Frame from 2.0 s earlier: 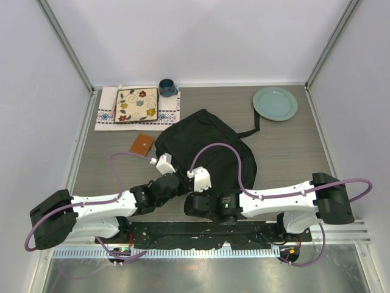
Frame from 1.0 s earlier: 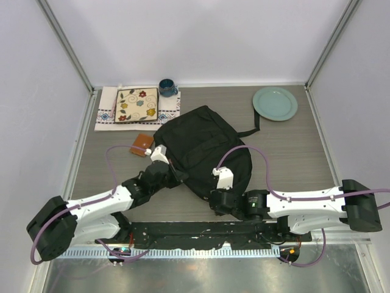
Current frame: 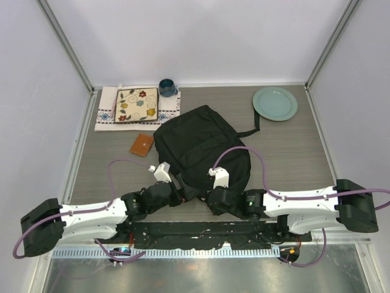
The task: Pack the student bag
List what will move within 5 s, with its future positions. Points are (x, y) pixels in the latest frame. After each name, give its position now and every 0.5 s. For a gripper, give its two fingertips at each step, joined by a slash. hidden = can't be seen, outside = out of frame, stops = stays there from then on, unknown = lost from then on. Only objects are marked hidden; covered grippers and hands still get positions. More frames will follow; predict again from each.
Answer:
black backpack: (203, 151) (203, 151) (201, 153) (195, 156) (194, 157) (194, 157) (189, 159) (187, 161) stops
robot's left gripper: (185, 195)/(198, 190) (196, 190)/(197, 190) (191, 190)/(191, 189) (177, 188)/(177, 188) (177, 188)/(178, 188) (178, 190)/(178, 190) (167, 187)/(167, 187) (156, 192)/(171, 188) (168, 199)/(178, 192) (176, 194)/(177, 193) (176, 196)/(180, 193)
robot's right gripper: (209, 204)/(209, 204) (209, 204)/(210, 204) (211, 201)/(211, 201) (205, 200)/(206, 200) (206, 192)/(206, 192) (204, 193)/(204, 193) (212, 193)/(212, 192) (209, 197)/(214, 195) (196, 198)/(204, 195) (193, 212)/(200, 210) (190, 215)/(191, 215)

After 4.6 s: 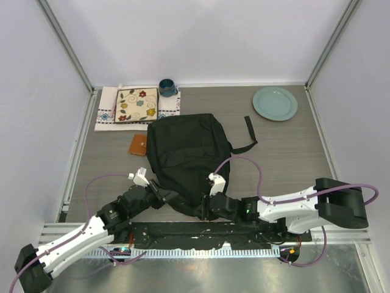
robot's right gripper: (193, 212)/(199, 210) (189, 216)/(192, 214) (199, 205)/(206, 204) (198, 198)/(206, 199) (182, 195)/(189, 198) (181, 199)/(184, 200) (184, 198)/(184, 198) (187, 195)/(188, 195) (185, 197)/(188, 197) (186, 198)/(186, 198) (190, 198)/(190, 198)

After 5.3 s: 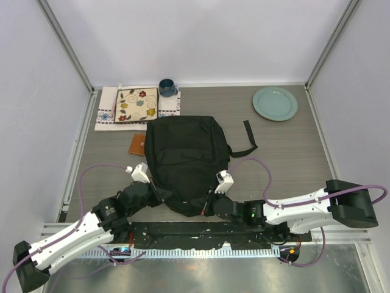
black backpack: (186, 164) (185, 164) (188, 163) (188, 163) (189, 163) (189, 163) (188, 164) (188, 165) (188, 166) (189, 169) (194, 169)
robot's left gripper: (170, 192)/(171, 192) (167, 192)/(168, 192) (152, 185)/(165, 183) (184, 189)/(198, 201) (204, 197)/(211, 206) (206, 203)/(206, 203) (197, 209)/(197, 209) (196, 194)/(211, 206) (219, 196)/(223, 200) (218, 203)/(219, 204) (217, 207)/(218, 208)
robot's right gripper: (192, 200)/(193, 200) (211, 196)/(211, 196) (217, 193)/(218, 193) (218, 189)/(218, 189) (219, 188)/(219, 188) (224, 183)/(225, 183) (233, 175)/(234, 175) (230, 174)/(230, 174) (231, 175)/(231, 175) (234, 170)/(234, 170) (237, 166)/(237, 166)

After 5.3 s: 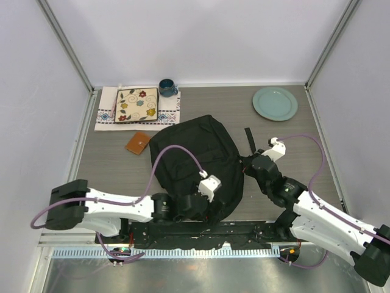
black backpack: (199, 168) (202, 171) (202, 171) (202, 171) (202, 171) (202, 171) (202, 171) (204, 171) (205, 172) (214, 171) (219, 168)
robot's left gripper: (207, 198)/(222, 212) (176, 136)/(197, 135) (199, 146)/(217, 145) (205, 145)/(221, 144) (205, 150)/(215, 150) (210, 151)/(214, 151) (212, 151)/(212, 151) (212, 151)/(212, 152) (210, 152)/(210, 152) (205, 152)/(205, 152) (188, 148)/(188, 148)
robot's right gripper: (245, 159)/(246, 159) (241, 154)/(256, 160) (234, 145)/(248, 152) (235, 151)/(248, 158) (236, 152)/(248, 159) (235, 152)/(247, 159) (225, 153)/(236, 159) (223, 157)/(226, 159) (229, 159)/(229, 159) (239, 163)/(240, 163) (247, 165)/(248, 165)

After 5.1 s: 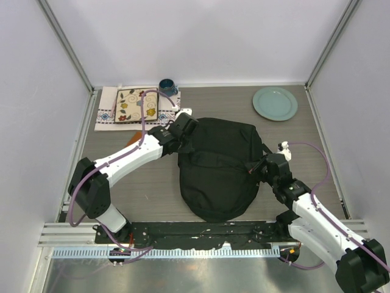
brown leather wallet: (138, 142) (138, 143) (138, 143) (138, 143) (144, 146) (153, 147) (160, 151) (163, 154) (166, 154) (171, 153) (172, 149)
robot's left gripper: (187, 147)/(188, 147) (151, 143)/(173, 140) (124, 144)/(143, 138) (123, 140)/(140, 134) (136, 140)/(148, 135) (148, 142)/(152, 141) (153, 143)/(153, 143) (154, 145)/(155, 145) (155, 155)/(169, 152) (167, 151)/(170, 150) (167, 151)/(167, 151)
robot's right gripper: (247, 165)/(248, 165) (248, 154)/(258, 162) (239, 152)/(250, 158) (234, 155)/(245, 160) (231, 155)/(243, 160) (231, 154)/(242, 159) (231, 154)/(243, 159) (227, 153)/(238, 157) (203, 156)/(214, 158) stops

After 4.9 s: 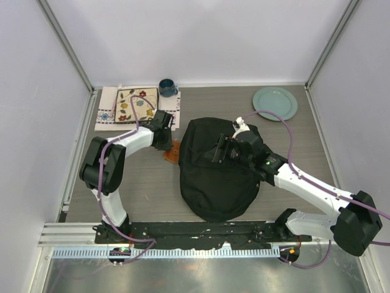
brown leather wallet: (174, 152) (163, 141) (180, 140) (195, 139) (206, 141) (225, 144) (264, 151) (277, 155) (275, 155) (272, 157) (271, 158)
robot's left gripper: (169, 150)/(169, 150) (159, 139)/(159, 139) (176, 137)/(176, 137) (188, 135)/(188, 135) (193, 142)/(193, 142) (186, 142)/(200, 139) (212, 143)/(228, 147) (210, 150)/(222, 155) (217, 154)/(217, 154) (218, 152)/(218, 152) (212, 142)/(227, 147)
robot's right gripper: (205, 155)/(216, 158) (206, 152)/(217, 155) (199, 153)/(206, 156) (197, 148)/(204, 152) (200, 147)/(203, 148) (227, 144)/(229, 145) (270, 154)/(272, 156) (275, 157)/(277, 159) (273, 157)/(275, 159) (270, 159)/(272, 161) (269, 160)/(271, 162)

